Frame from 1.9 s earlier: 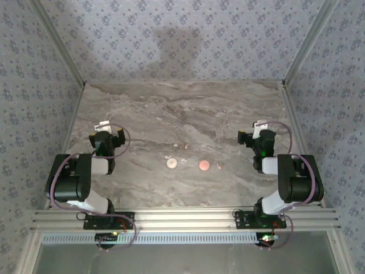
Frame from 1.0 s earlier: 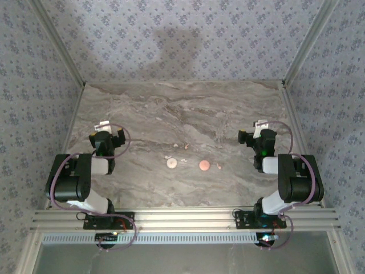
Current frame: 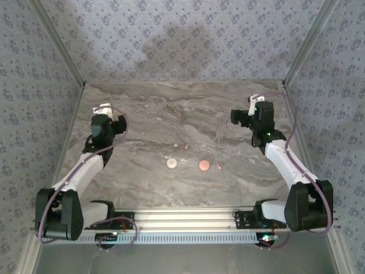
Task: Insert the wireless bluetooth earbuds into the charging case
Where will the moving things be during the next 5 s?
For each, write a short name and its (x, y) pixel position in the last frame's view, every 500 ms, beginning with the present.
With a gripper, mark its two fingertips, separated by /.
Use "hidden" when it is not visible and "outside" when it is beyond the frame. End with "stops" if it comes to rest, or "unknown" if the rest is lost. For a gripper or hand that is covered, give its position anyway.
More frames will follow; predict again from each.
pink round charging case: (204, 166) (204, 166) (204, 166) (204, 166) (205, 166) (203, 163) (194, 152) (185, 140) (179, 137) (177, 138) (176, 139)
robot's left gripper: (104, 118)/(121, 115) (127, 136)/(142, 135) (127, 140)/(142, 139) (127, 143)/(142, 141) (126, 144)/(141, 142) (126, 145)/(141, 144) (140, 143)/(152, 145) (164, 139)/(173, 148) (165, 137)/(175, 146) (170, 137)/(178, 145) (170, 135)/(177, 143)
robot's right gripper: (236, 111)/(257, 111) (206, 145)/(223, 143) (200, 163)/(215, 160) (198, 165)/(212, 162) (198, 165)/(211, 162) (201, 166)/(209, 164) (189, 149)/(197, 150) (180, 131)/(185, 134) (174, 133)/(179, 136) (173, 136)/(178, 138) (172, 137)/(177, 139)

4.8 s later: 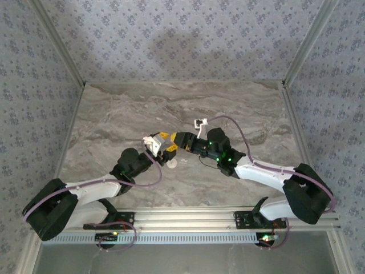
pink round charging case: (176, 139) (176, 140) (177, 143) (179, 151) (182, 160) (182, 162) (182, 161) (185, 154) (184, 151) (180, 154) (179, 154)
robot's left gripper: (169, 135)/(177, 143) (171, 136)/(177, 142) (172, 140)/(175, 143) (178, 153)/(180, 156) (181, 162)/(182, 165) (181, 163)/(181, 166) (181, 161)/(181, 167) (175, 147)/(178, 158) (176, 148)/(179, 159) (177, 152)/(178, 160) (177, 154)/(178, 160)
robot's right gripper: (172, 136)/(177, 139) (172, 137)/(177, 139) (172, 139)/(181, 140) (189, 149)/(196, 138) (191, 166)/(190, 153) (186, 167)/(185, 158) (185, 165)/(185, 161) (192, 153)/(192, 150) (188, 153)/(188, 150) (183, 155)/(183, 152) (182, 156)/(182, 153)

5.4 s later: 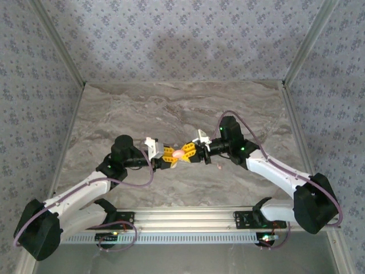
robot's right gripper: (182, 156)/(181, 154) (181, 158)/(181, 147) (183, 152)/(183, 142) (184, 146)/(185, 136) (193, 135)/(199, 131) (212, 155)/(222, 155) (214, 162)/(222, 161) (212, 161)/(219, 160) (209, 165)/(216, 165) (208, 168)/(216, 167) (215, 169)/(226, 170)

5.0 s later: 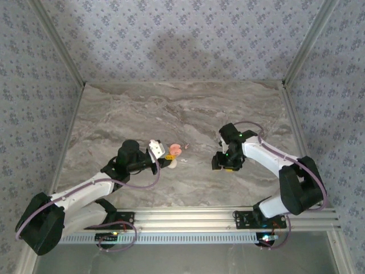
robot's right gripper: (216, 169)/(226, 170) (214, 169)/(224, 170) (211, 164)/(220, 165) (215, 162)/(223, 162) (214, 167)/(222, 167) (210, 164)/(217, 165) (213, 162)/(220, 162) (214, 167)/(220, 165) stops

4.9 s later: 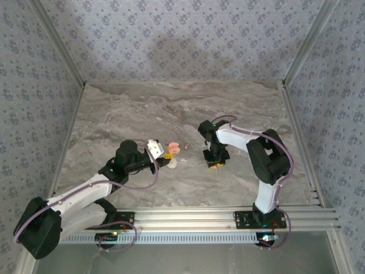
pink round charging case: (173, 149) (176, 149) (184, 149) (189, 149) stops
pink earbud: (217, 168) (218, 168) hidden hidden (192, 150) stops
robot's left gripper: (172, 152)/(173, 154) (174, 152)/(176, 155) (185, 156)/(186, 158) (189, 152)/(190, 155) (189, 152)/(190, 154) (189, 150)/(190, 153) (188, 150)/(190, 153) (188, 150)/(190, 153) (188, 150)/(189, 153) (188, 152)/(190, 154) (189, 154)/(190, 157)
robot's right gripper: (213, 167)/(217, 166) (215, 165)/(218, 165) (208, 147)/(211, 147) (197, 143)/(200, 142) (192, 145)/(195, 144) (191, 145)/(193, 144) (190, 145)/(193, 144) (190, 146)/(193, 145) (191, 148)/(194, 146) (191, 150)/(194, 147) (191, 153)/(193, 150)

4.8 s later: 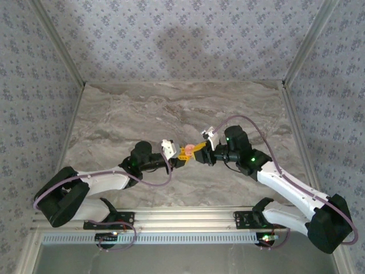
robot's right gripper: (192, 152)/(194, 149) (190, 153)/(193, 150) (191, 154)/(195, 149) (190, 154)/(195, 148) (190, 150)/(198, 142) (191, 150)/(202, 143) (189, 151)/(201, 144) (189, 152)/(201, 145) (190, 149)/(202, 143) (190, 148)/(202, 142) (190, 152)/(202, 145)

